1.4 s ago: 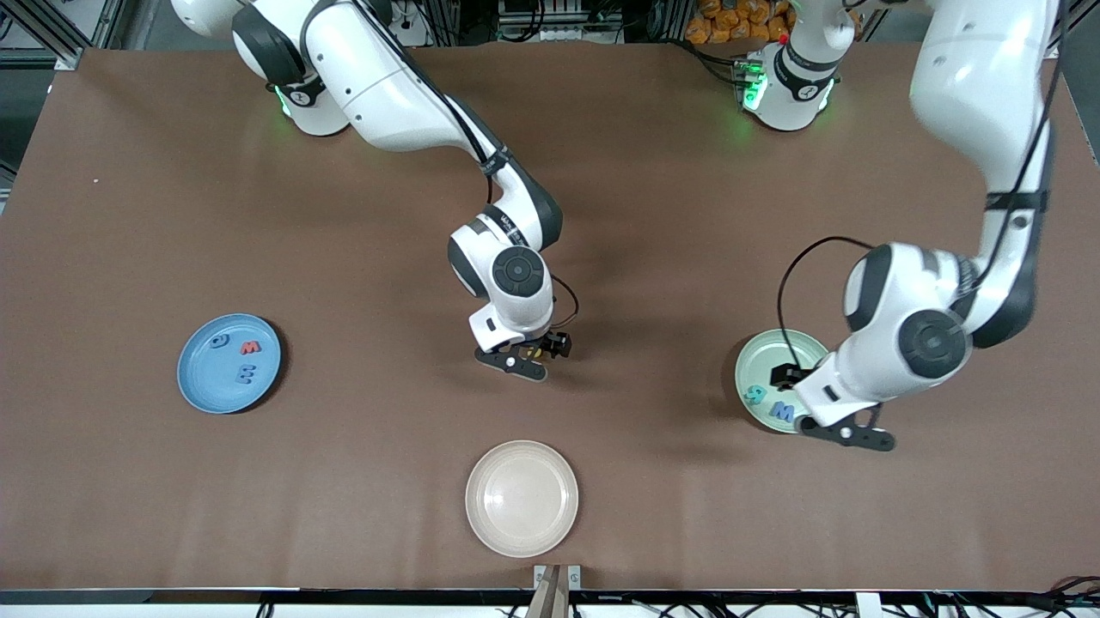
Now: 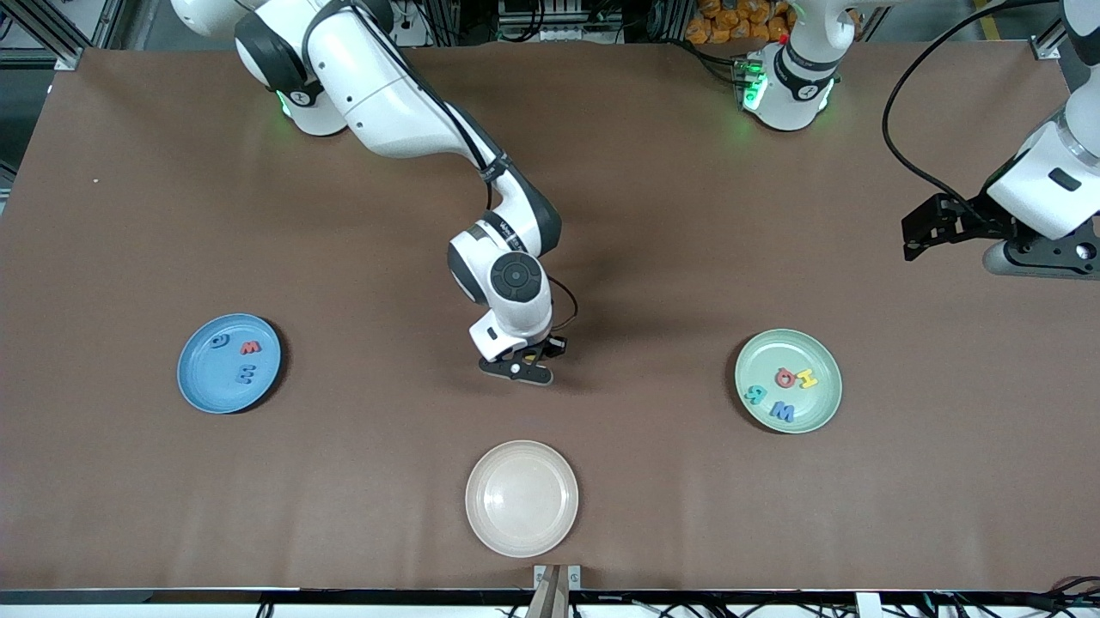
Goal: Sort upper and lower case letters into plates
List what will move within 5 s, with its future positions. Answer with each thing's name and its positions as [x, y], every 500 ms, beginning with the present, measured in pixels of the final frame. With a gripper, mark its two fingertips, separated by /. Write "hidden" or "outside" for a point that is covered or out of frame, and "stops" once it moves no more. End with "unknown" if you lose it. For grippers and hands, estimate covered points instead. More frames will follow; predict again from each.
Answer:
robot's left gripper: [908, 256]/[985, 261] [903, 247]/[978, 252] [899, 232]/[974, 236] [907, 229]/[981, 232] [902, 227]/[976, 231] [913, 221]/[988, 224] [915, 204]/[991, 207] stops
robot's right gripper: [524, 353]/[537, 356] [471, 381]/[484, 384] [307, 414]/[321, 415] [212, 412]/[227, 411] [206, 381]/[234, 379] [217, 349]/[264, 345] [237, 299]/[283, 293] [215, 293]/[264, 287] [82, 260]/[147, 258] outside/[74, 196] [6, 208]/[84, 207]

